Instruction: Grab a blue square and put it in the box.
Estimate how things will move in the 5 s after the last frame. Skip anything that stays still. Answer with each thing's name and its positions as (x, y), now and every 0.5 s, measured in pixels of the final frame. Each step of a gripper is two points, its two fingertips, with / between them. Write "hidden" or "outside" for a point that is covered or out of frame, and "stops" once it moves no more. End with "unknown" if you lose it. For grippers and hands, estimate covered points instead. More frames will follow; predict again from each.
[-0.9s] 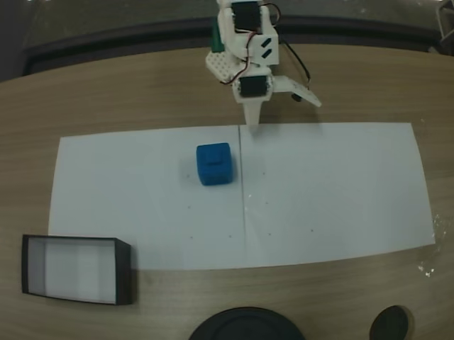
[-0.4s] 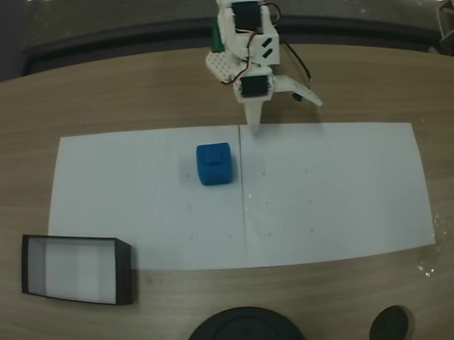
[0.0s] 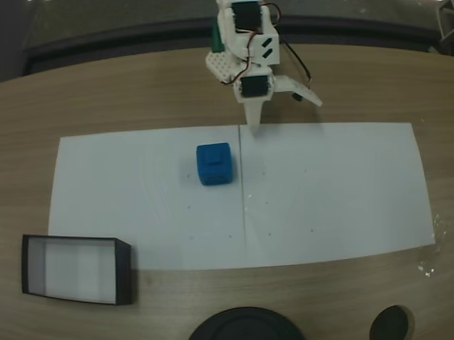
blue cube: (214, 164) (214, 164) (214, 163) (215, 162) (215, 161) (181, 195) (109, 235) (70, 253) (73, 255) (75, 256) (66, 256)
white robot gripper: (254, 134)/(254, 130) (240, 141)/(242, 137) (232, 153)/(234, 141) (224, 164)/(226, 145) (216, 176)/(219, 149) (181, 213)/(186, 187) (103, 251)/(116, 225) (61, 267)/(79, 241) (64, 268)/(82, 243) (67, 268)/(84, 244) (73, 254)/(85, 239)

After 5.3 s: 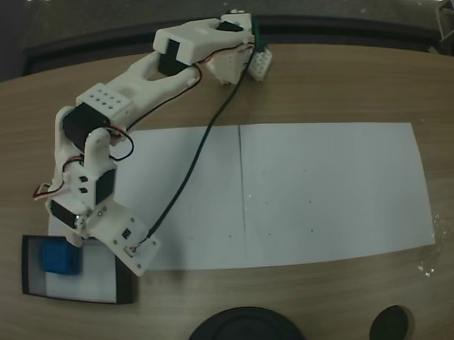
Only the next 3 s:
white robot gripper: (77, 245)/(85, 236) (87, 185)/(95, 182) (154, 114)/(160, 111) (197, 73)/(201, 71) (205, 80)/(209, 77) (222, 115)/(224, 112) (234, 140)/(235, 137)

